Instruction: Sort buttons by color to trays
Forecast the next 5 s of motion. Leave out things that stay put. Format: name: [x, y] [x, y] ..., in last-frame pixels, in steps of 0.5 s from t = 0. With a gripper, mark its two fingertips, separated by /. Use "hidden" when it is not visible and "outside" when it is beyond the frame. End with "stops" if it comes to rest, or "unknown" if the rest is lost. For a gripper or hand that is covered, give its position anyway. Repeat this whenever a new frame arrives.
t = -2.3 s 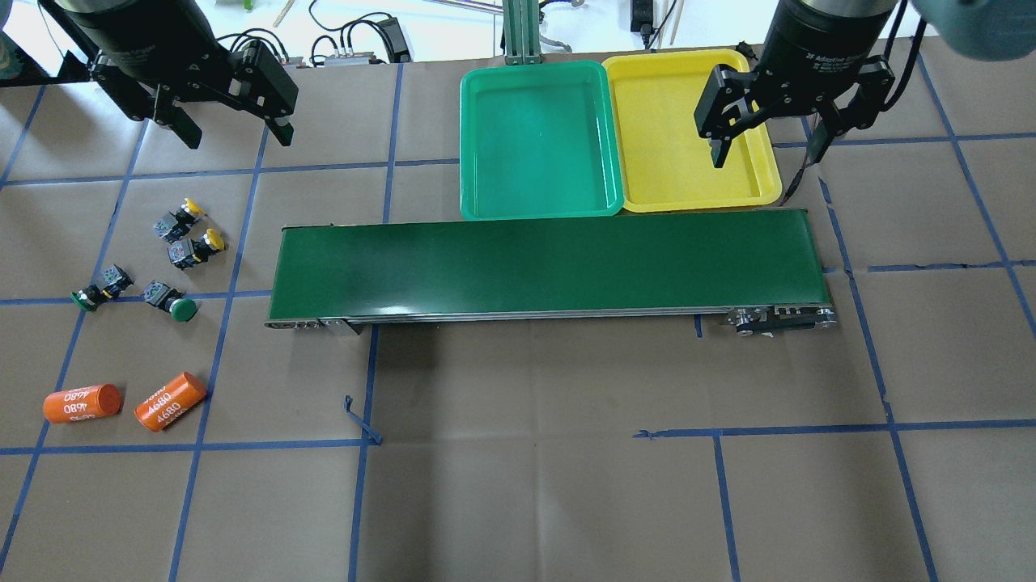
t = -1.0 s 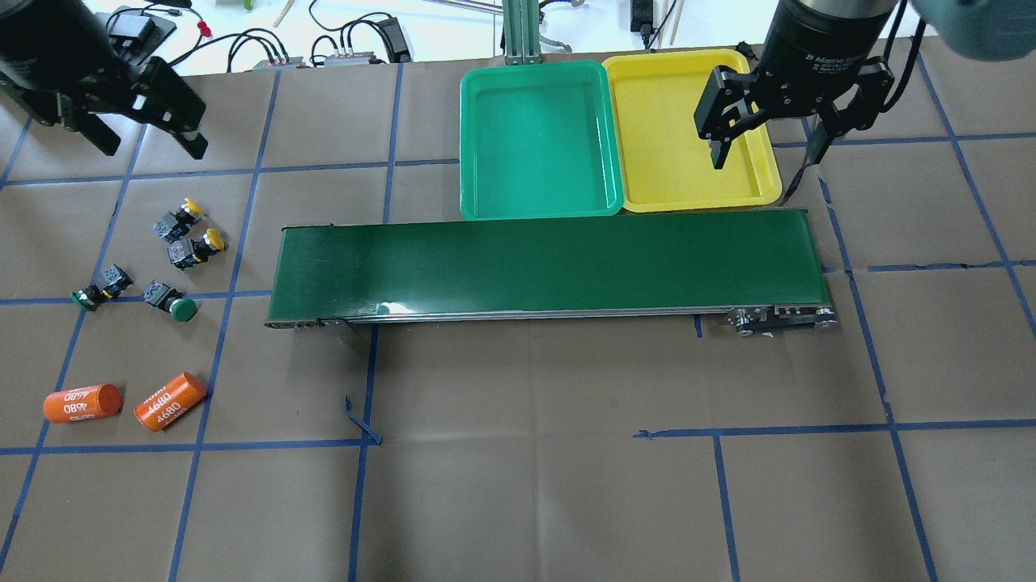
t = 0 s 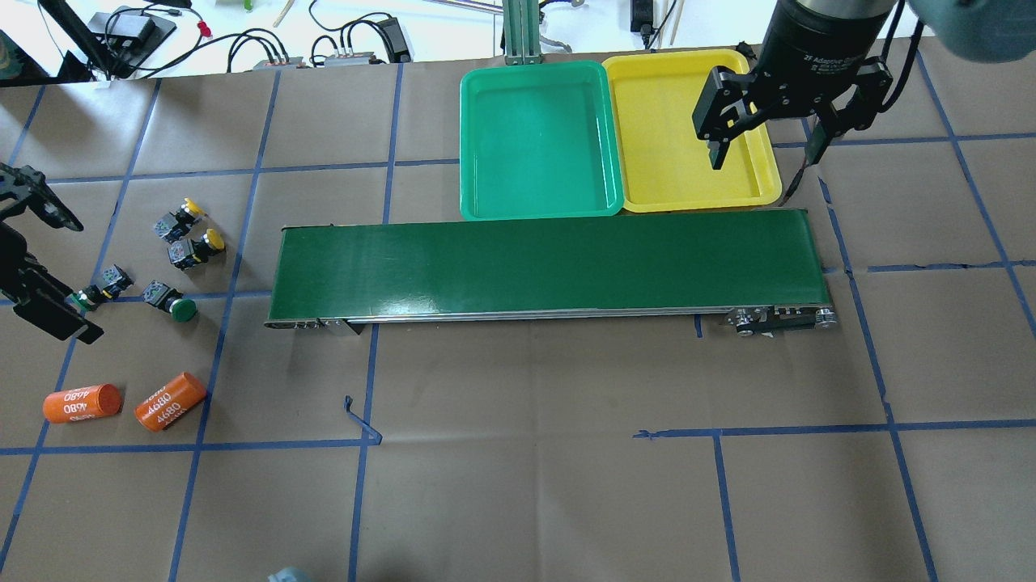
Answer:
orange cylinder marked 4680: [170, 401] [170, 401] [170, 401] [166, 395] [190, 346] [217, 291] [271, 275] [316, 273] [341, 272] [374, 267] [407, 265]
robot's left gripper: [69, 300]/[99, 337] [139, 349]/[162, 393] [171, 372]/[192, 414] [171, 379]/[184, 403] [148, 334]/[159, 359] [215, 272]/[215, 299] [302, 254]/[298, 281] [316, 258]/[312, 285] [247, 237]/[246, 288] [99, 280]/[106, 328] [60, 323]/[57, 373]
robot's right gripper: [717, 163]/[805, 159] [717, 163]/[805, 159] [717, 163]/[805, 159] [717, 167]/[804, 163] [712, 189]/[790, 169] [704, 213]/[757, 171] [690, 237]/[706, 177] [689, 227]/[685, 163] [696, 222]/[687, 157] [696, 226]/[685, 162] [694, 240]/[683, 177]

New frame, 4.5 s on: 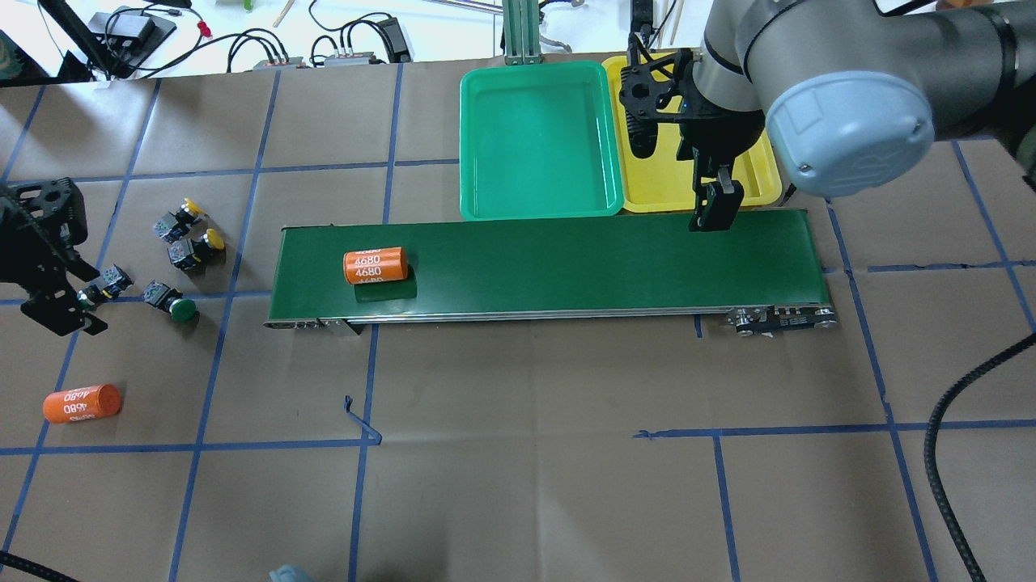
orange cylinder marked 4680: [376, 267] [408, 265] [441, 265] [472, 264] [503, 262] [539, 261] [571, 260] [604, 260] [637, 258] [671, 257] [703, 257]
orange cylinder marked 4680: [83, 403] [83, 403] [83, 403] [73, 384] [62, 364] [119, 284] [232, 248] [307, 258] [335, 266] [368, 265] [400, 264]
robot's left gripper: [97, 281]/[104, 329] [60, 325]/[57, 375] [76, 372]/[69, 424] [93, 384]/[86, 423] [74, 364]/[69, 393] [117, 271]/[106, 299] [245, 237]/[237, 264] [313, 254]/[310, 281] [299, 238]/[295, 284] [169, 235]/[173, 285] [90, 228]/[105, 273]
robot's right gripper: [696, 227]/[685, 162] [694, 240]/[682, 177] [690, 244]/[679, 181] stops

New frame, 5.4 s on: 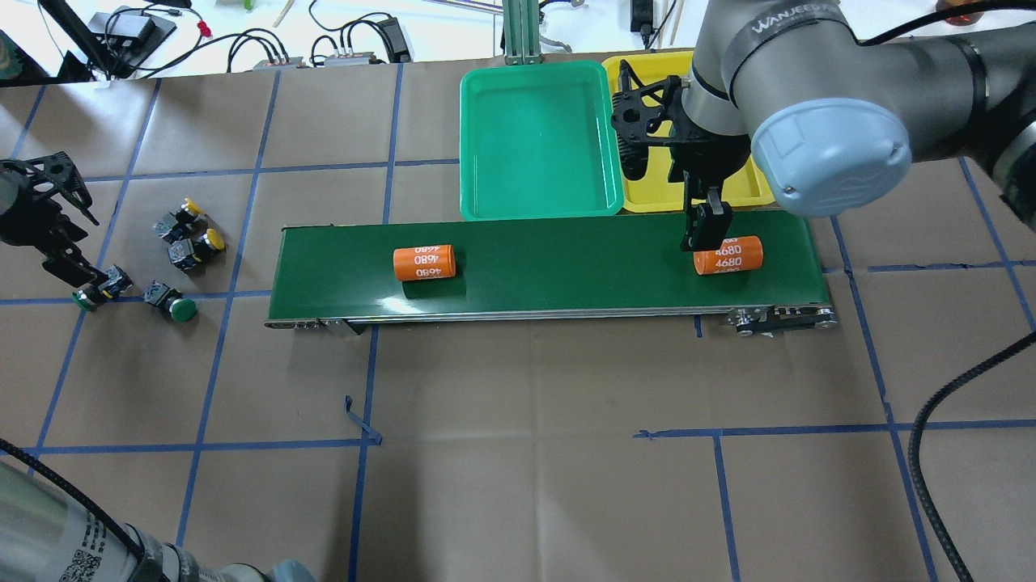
orange cylinder marked 4680: [728, 255] [761, 254] [797, 257] [834, 260] [885, 270] [895, 275] [900, 285] [905, 298] [908, 306] stops
orange cylinder marked 4680: [424, 264] [457, 262] [489, 261] [520, 260] [552, 259] [583, 258] [615, 256] [646, 255] [680, 254] [714, 253] [749, 252]
green push button: [102, 288] [102, 288] [103, 277] [103, 265] [210, 234] [297, 251] [340, 270] [371, 271] [403, 270] [435, 269] [467, 268]
robot's left gripper: [82, 240]/[102, 280] [85, 263]/[105, 299] [93, 276]/[109, 303] [95, 262]/[103, 280] [210, 222]/[209, 244] [308, 248]/[304, 270] [321, 248]/[315, 283] [235, 226]/[240, 275] [155, 254]/[151, 302] [165, 277]/[141, 324] [183, 282]/[161, 320]
robot's right gripper: [688, 246]/[677, 183] [688, 248]/[677, 185] [688, 255]/[677, 192] [688, 256]/[677, 194] [688, 256]/[677, 194] [688, 257]/[677, 194] [688, 257]/[677, 194] [688, 256]/[677, 194] [674, 253]/[665, 191] [628, 250]/[621, 190] [601, 256]/[596, 199]

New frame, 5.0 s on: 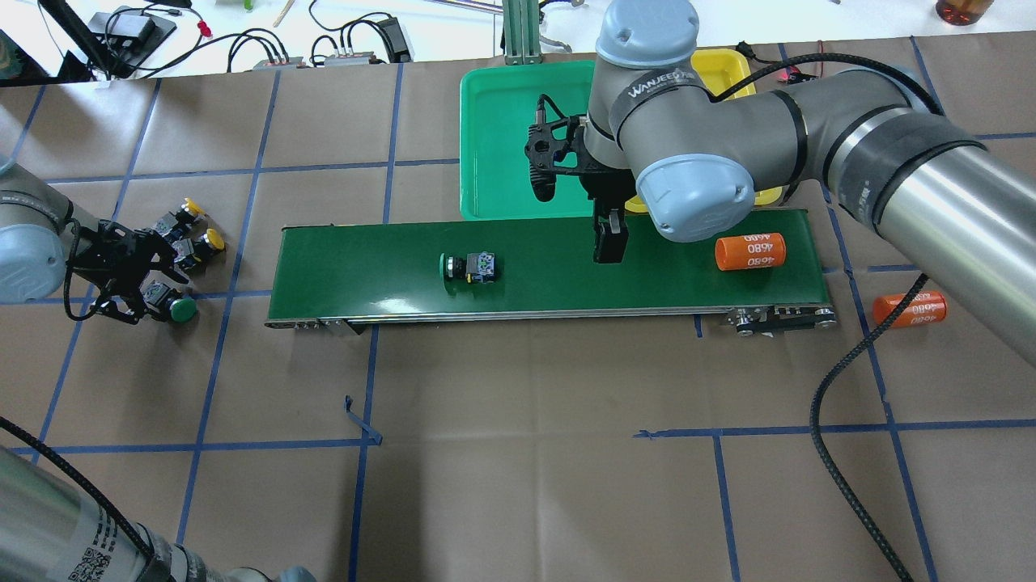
orange cylinder marked 4680: [751, 252] [774, 252] hidden hidden hidden hidden [887, 264] stops
green push button: [469, 268] [501, 266] [534, 265] [566, 262] [594, 251] [600, 214] [600, 178] [542, 147] [533, 171] stops
green push button: [170, 301] [172, 288] [198, 266] [284, 254] [332, 260] [363, 259] [393, 259] [424, 259] [457, 257] [486, 255] [519, 254]
robot's left gripper: [183, 282]/[162, 319] [174, 281]/[163, 301] [194, 258]/[188, 279] [296, 245]/[296, 265] [324, 247]/[325, 273] [271, 209]/[280, 256] [186, 201]/[202, 244] [173, 219]/[189, 259] [189, 236]/[203, 271] [192, 243]/[200, 264] [194, 234]/[200, 254]
robot's right gripper: [598, 257]/[594, 200] [545, 274]/[546, 219] [537, 289]/[538, 235] [559, 283]/[562, 231] [596, 268]/[598, 242] [625, 244]/[625, 219] [593, 189]/[594, 164] [537, 160]/[537, 132] [540, 171]/[540, 120] [563, 209]/[563, 158] [549, 233]/[558, 182]

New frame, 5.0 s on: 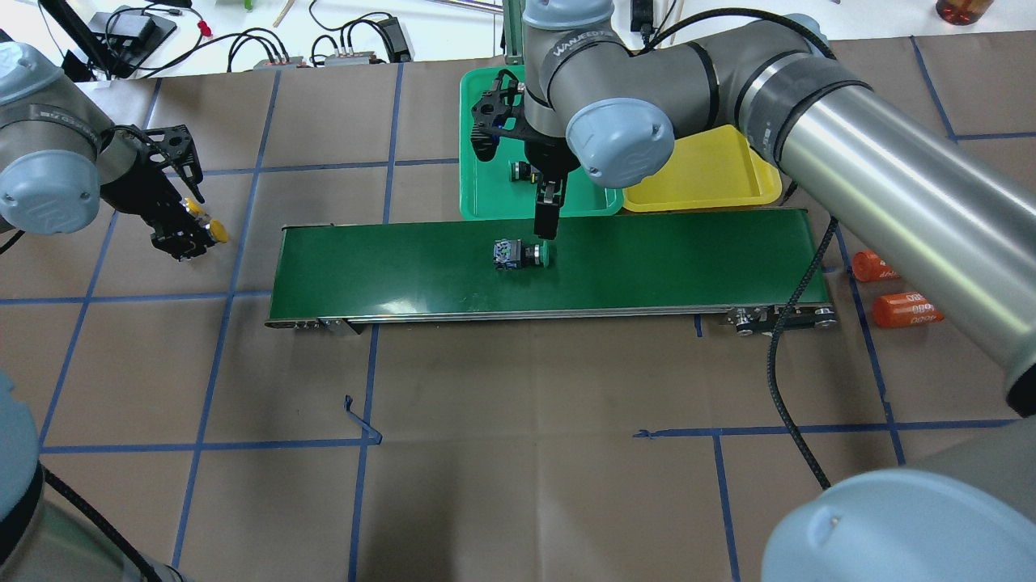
green push button: [521, 254] [552, 254] [587, 248] [618, 237] [625, 200] [578, 151] [567, 171] [557, 191] stops
yellow push button: [197, 239] [291, 242] [326, 260] [359, 274] [391, 273] [422, 273] [454, 272] [486, 270] [518, 269] [551, 268] [585, 264]
yellow push button: [178, 220] hidden hidden hidden [178, 220] [178, 220] [179, 221] [179, 221] [200, 216] [229, 209] [274, 229]
robot's left gripper: [199, 233]/[204, 253] [289, 235]/[289, 258] [325, 259]/[323, 284] [293, 233]/[294, 282] [179, 216]/[196, 260] [135, 184]/[158, 220] [149, 186]/[172, 218] [167, 208]/[185, 233] [167, 207]/[177, 221] [222, 204]/[227, 223] [315, 232]/[314, 253]
robot's right gripper: [547, 235]/[556, 184] [538, 266]/[545, 216] [579, 266]/[584, 219] [622, 252]/[623, 228] [633, 211]/[634, 186] [577, 162]/[578, 137] [558, 182]/[561, 136] [572, 201]/[576, 152] [589, 244]/[594, 193] [564, 272]/[573, 219] [581, 284]/[583, 230]

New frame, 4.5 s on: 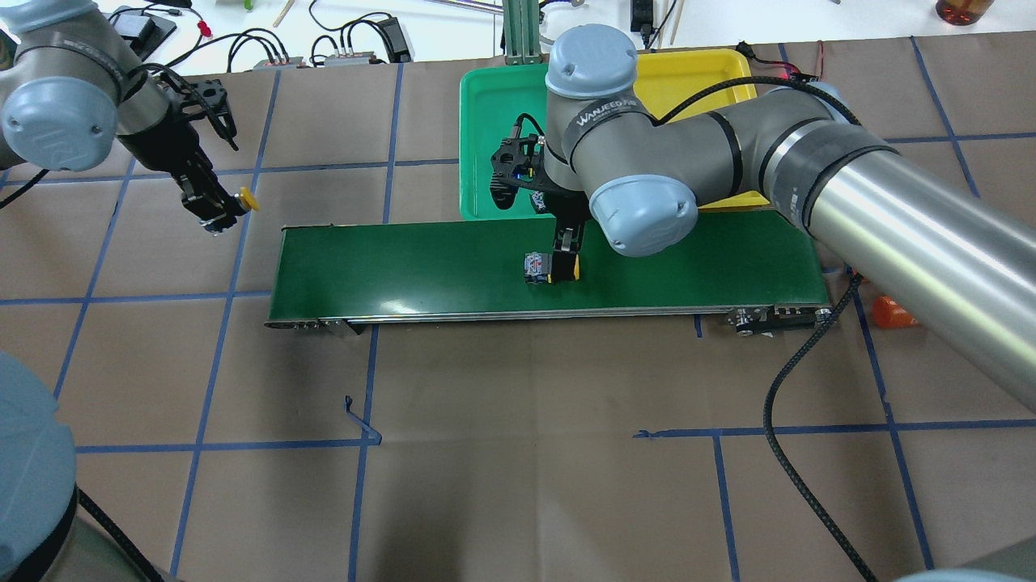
yellow push button: [552, 268] [586, 264] [620, 259] [647, 230] [669, 182] [674, 160] [667, 163] hidden hidden hidden hidden
yellow push button: [230, 209] [276, 230] [322, 251] [355, 260] [379, 259] [407, 259] [439, 258] [470, 258] [501, 257] [533, 256] [564, 255]
robot's left gripper: [225, 206]/[230, 224] [317, 233]/[315, 254] [343, 247]/[339, 268] [339, 248]/[333, 277] [315, 216]/[312, 269] [268, 188]/[290, 238] [251, 171]/[318, 192] [241, 163]/[320, 164] stops
robot's right gripper: [564, 273]/[573, 220] [583, 284]/[584, 231] [621, 283]/[622, 237] [661, 256]/[661, 233] [691, 200]/[689, 177] [683, 154]/[680, 133] [685, 157]/[680, 111] [658, 201]/[651, 149] [604, 248]/[606, 195] [539, 262]/[545, 208] [553, 285]/[555, 232]

